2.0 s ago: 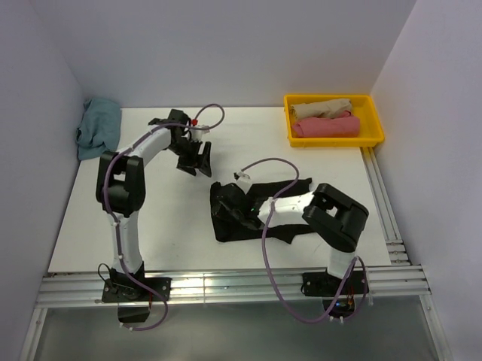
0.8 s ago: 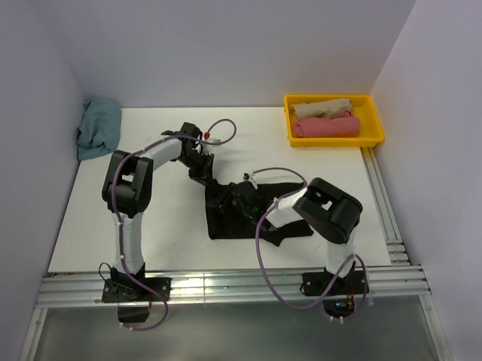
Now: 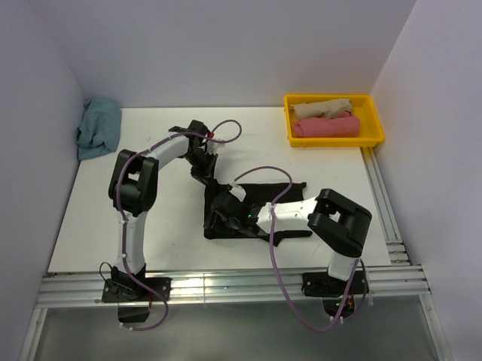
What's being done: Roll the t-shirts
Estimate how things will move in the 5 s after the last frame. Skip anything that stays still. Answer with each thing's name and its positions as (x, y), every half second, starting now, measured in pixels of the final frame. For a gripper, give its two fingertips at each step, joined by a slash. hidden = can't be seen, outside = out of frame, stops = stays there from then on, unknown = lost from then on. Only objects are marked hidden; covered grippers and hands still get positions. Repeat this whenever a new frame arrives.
black t-shirt: (255, 211) (255, 211) (255, 211) (255, 211) (255, 211) (255, 211) (256, 211) (258, 212) (247, 212) (241, 211) (241, 211)
robot's left gripper: (213, 188)/(213, 188) (214, 188)/(214, 188) (214, 188)/(214, 188) (214, 188)/(214, 188) (214, 188)/(214, 188) (214, 188)/(214, 188) (214, 188)/(214, 188) (210, 177)/(224, 179) (196, 179)/(210, 180) (190, 182)/(206, 183) (187, 191)/(202, 190)
robot's right gripper: (205, 225)/(214, 228) (200, 232)/(208, 235) (203, 237)/(216, 239) (196, 213)/(208, 213) (204, 205)/(215, 204) (205, 205)/(216, 204) (208, 208)/(217, 207) (212, 207)/(216, 208) (197, 205)/(200, 207) stops

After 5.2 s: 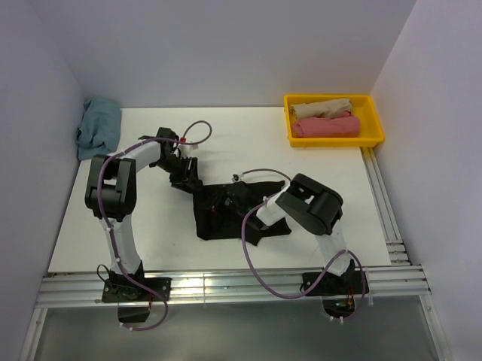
robot's left gripper: (192, 192)/(201, 191) (202, 188)/(204, 188) (205, 186)/(207, 186) (205, 186)/(207, 186) (206, 186)/(208, 187) (204, 179)/(218, 180) (199, 174)/(212, 174) (205, 188)/(216, 187) (217, 191)/(217, 191) stops
robot's right gripper: (200, 206)/(202, 208) (202, 202)/(213, 206) (200, 193)/(213, 195) (198, 200)/(211, 200) (198, 203)/(211, 203) (206, 206)/(207, 206) (211, 207)/(213, 208) (210, 210)/(211, 211) (209, 208)/(215, 213) (209, 202)/(223, 206) (205, 202)/(218, 203)

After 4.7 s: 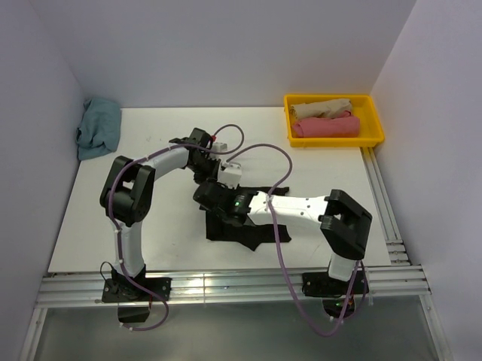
robot's left gripper: (216, 191)/(216, 191) (216, 191)/(216, 191) (216, 191)/(216, 191) (209, 187)/(222, 191) (208, 179)/(220, 181) (215, 191)/(222, 191) (217, 189)/(217, 189) (217, 188)/(217, 188) (217, 188)/(217, 188) (214, 185)/(225, 188) (211, 176)/(224, 177)
robot's right gripper: (206, 199)/(220, 201) (206, 206)/(218, 206) (207, 211)/(218, 211) (211, 214)/(213, 214) (218, 214)/(219, 215) (217, 214)/(218, 215) (214, 206)/(225, 211) (212, 203)/(226, 206) (207, 212)/(221, 212) (216, 218)/(219, 218) (221, 221)/(223, 222)

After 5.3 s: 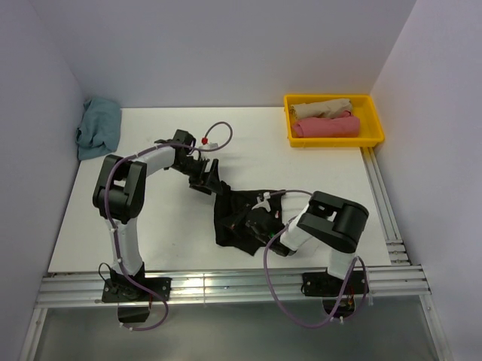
black t-shirt: (249, 218) (245, 216) (238, 205) (232, 197) (232, 199) (233, 199) (233, 199) (233, 199) (233, 199) (236, 200) (240, 201)
robot's left gripper: (212, 193)/(223, 192) (222, 197)/(222, 197) (211, 180)/(211, 180) (204, 180)/(204, 180) (203, 180)/(203, 180) (204, 181)/(204, 181) (207, 180)/(207, 180) (207, 180)/(207, 180) (207, 180)/(207, 180) (201, 178)/(217, 178) (200, 178)/(212, 175)
robot's right gripper: (220, 222)/(220, 222) (219, 222)/(219, 222) (209, 201)/(212, 203) (206, 205)/(211, 207) (203, 227)/(210, 228) (214, 217)/(226, 217) (202, 197)/(214, 196) (203, 197)/(216, 195) (203, 199)/(213, 198) (212, 203)/(217, 203) (214, 200)/(217, 203)

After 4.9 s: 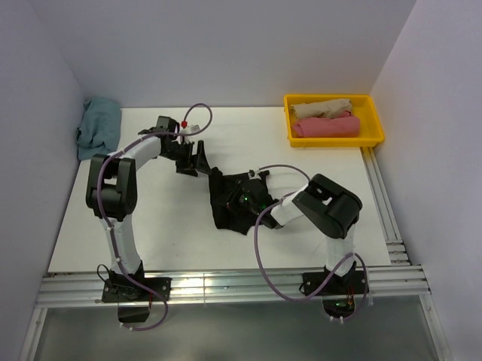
robot's left gripper: (199, 175)/(211, 173) (211, 183)/(217, 180) (221, 183)/(221, 183) (219, 182)/(219, 182) (218, 181)/(218, 181) (218, 181)/(218, 181) (218, 181)/(219, 181) (215, 164)/(228, 163) (211, 178)/(223, 174) (222, 182)/(225, 181) (227, 178)/(227, 178)
robot's right gripper: (215, 201)/(218, 203) (217, 201)/(219, 203) (220, 199)/(228, 205) (216, 192)/(230, 194) (216, 192)/(228, 191) (211, 193)/(223, 192) (217, 196)/(222, 195) (222, 199)/(227, 200) (228, 198)/(231, 200) (227, 199)/(229, 201) (229, 195)/(238, 200)

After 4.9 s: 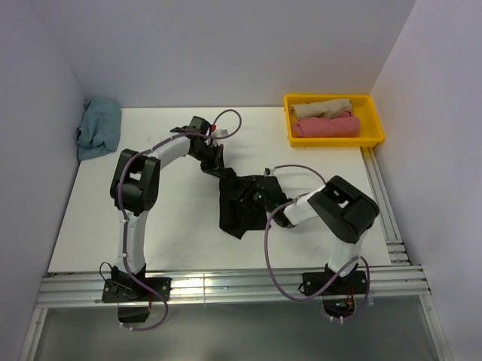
robot's left gripper: (226, 178)/(226, 178) (227, 180)/(227, 180) (227, 180)/(227, 180) (228, 180)/(228, 180) (224, 173)/(238, 174) (218, 175)/(230, 173) (226, 182)/(236, 180) (231, 181)/(231, 181) (230, 181)/(230, 181) (230, 181)/(230, 181) (226, 179)/(234, 180)
robot's right gripper: (227, 196)/(233, 201) (231, 190)/(243, 194) (217, 191)/(230, 192) (221, 197)/(234, 197) (225, 199)/(233, 199) (233, 197)/(237, 199) (232, 196)/(234, 199) (233, 192)/(241, 198) (238, 190)/(251, 192) (222, 192)/(235, 193) (227, 196)/(232, 196)

